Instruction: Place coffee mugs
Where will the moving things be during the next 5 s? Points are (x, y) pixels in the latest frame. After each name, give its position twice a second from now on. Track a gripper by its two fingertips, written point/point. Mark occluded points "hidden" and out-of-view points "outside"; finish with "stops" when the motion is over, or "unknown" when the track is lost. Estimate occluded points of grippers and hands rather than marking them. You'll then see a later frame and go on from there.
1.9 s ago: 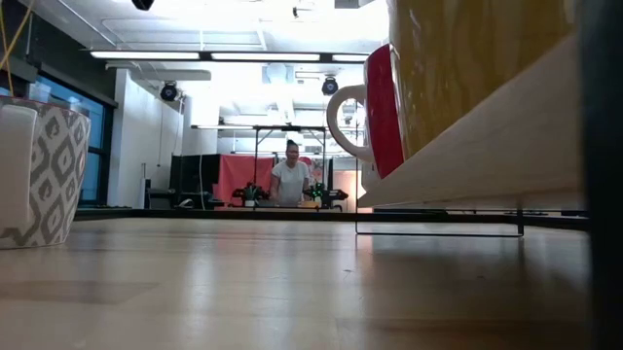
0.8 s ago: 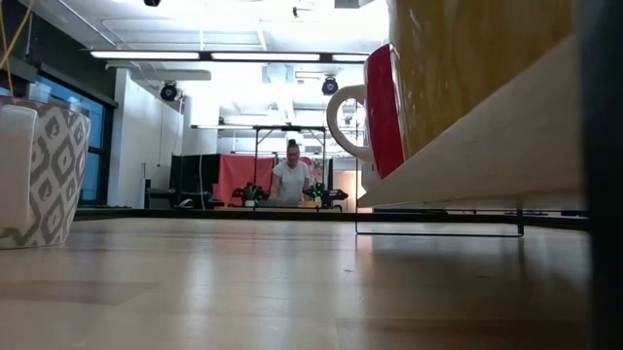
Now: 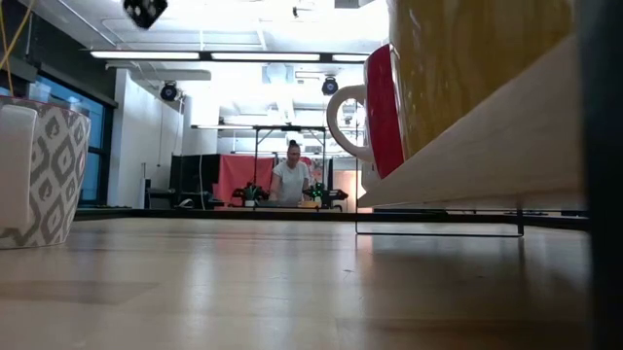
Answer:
grey and white patterned mug: (31, 172) (31, 172) (31, 172) (31, 172) (32, 172) (39, 171) (58, 160) (105, 122) hidden hidden hidden
left gripper: outside (78, 52)/(96, 78) (60, 103)/(76, 117) (52, 135)/(75, 146) (50, 159)/(76, 168) (58, 163)/(77, 169) (72, 149)/(84, 154) (103, 101)/(116, 105) outside outside outside

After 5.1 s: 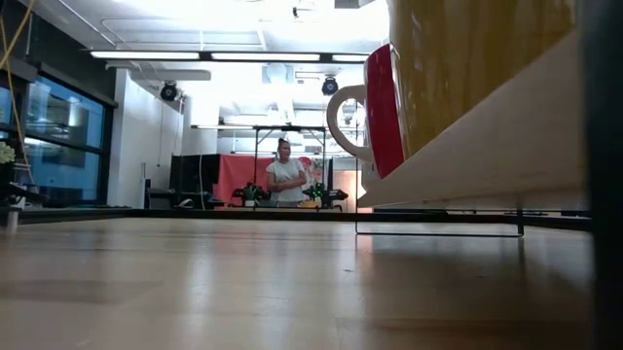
grey and white patterned mug: hidden hidden hidden (146, 15) (132, 44) (130, 99) (168, 138) (208, 146) (201, 152) stops
left gripper: outside outside outside outside outside outside (186, 99)/(199, 104) (213, 110)/(225, 115) (204, 107)/(223, 113) (195, 92)/(224, 101) (195, 41)/(218, 51)

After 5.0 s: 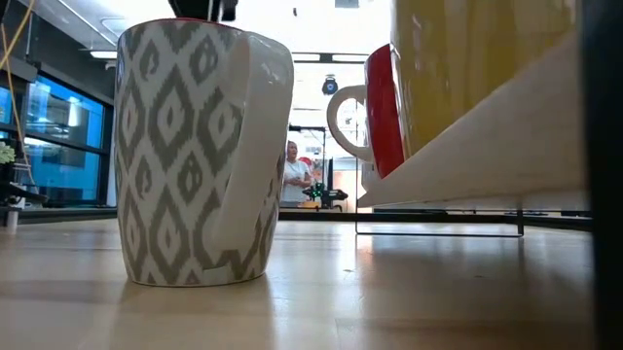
red mug with white spots: hidden hidden hidden hidden hidden hidden hidden hidden (1, 16) (19, 96) (36, 132)
left gripper: (195, 41)/(218, 51) outside outside outside outside outside outside outside outside outside (26, 64)/(45, 71)

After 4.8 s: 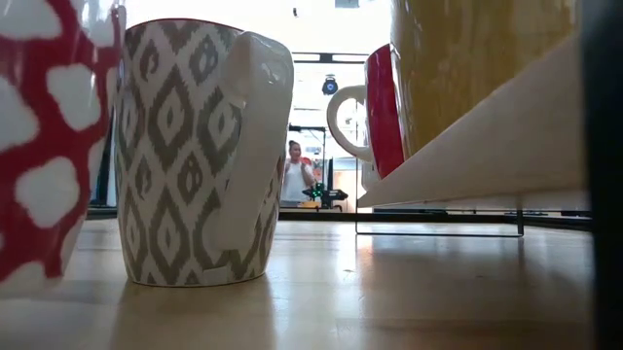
red mug with white spots: (34, 131) (38, 133) (41, 138) (40, 154) (39, 170) stops
left gripper: (24, 63)/(44, 70) (28, 65)/(48, 72) (30, 69)/(51, 76) (27, 81)/(52, 88) (24, 92)/(54, 99) outside outside outside outside (199, 12)/(190, 27) (208, 1)/(206, 21)

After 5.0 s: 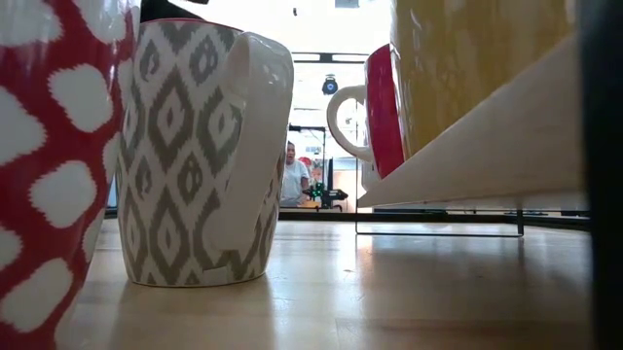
left gripper: (208, 1)/(206, 21) (216, 13)/(200, 29) stops

